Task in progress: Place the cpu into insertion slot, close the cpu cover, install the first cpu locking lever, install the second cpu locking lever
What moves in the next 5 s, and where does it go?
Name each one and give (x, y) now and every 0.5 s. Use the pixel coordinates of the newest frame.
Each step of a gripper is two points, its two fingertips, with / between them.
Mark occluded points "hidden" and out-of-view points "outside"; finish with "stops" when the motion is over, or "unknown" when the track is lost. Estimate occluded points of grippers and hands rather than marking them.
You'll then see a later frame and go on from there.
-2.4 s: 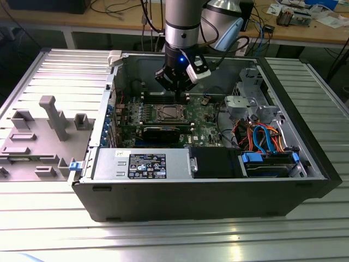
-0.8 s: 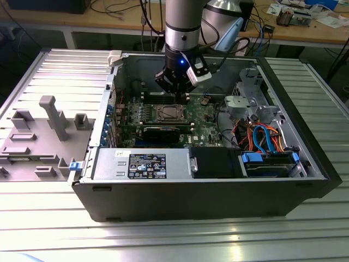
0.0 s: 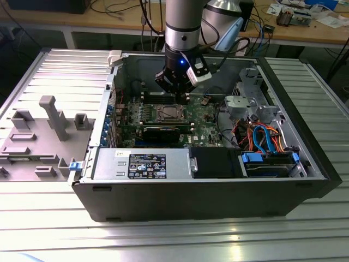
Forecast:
gripper: (177, 102)/(177, 102) (177, 103)/(177, 103) (178, 104)/(177, 104) (178, 104)/(177, 104) (178, 105)/(177, 105) (178, 105)/(177, 105) (178, 107)/(177, 107) (177, 109)/(177, 109) (174, 111)/(174, 111) (173, 112)/(173, 112) (171, 113)/(171, 113)

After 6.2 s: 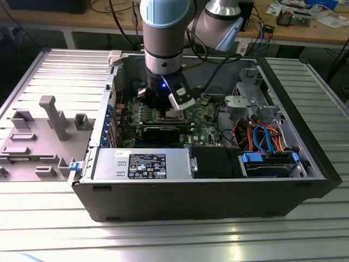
gripper: (165, 115)/(165, 115) (162, 116)/(162, 116) (159, 117)/(159, 117) (159, 118)/(158, 118) (158, 119)/(158, 119) (158, 120)/(158, 120) stops

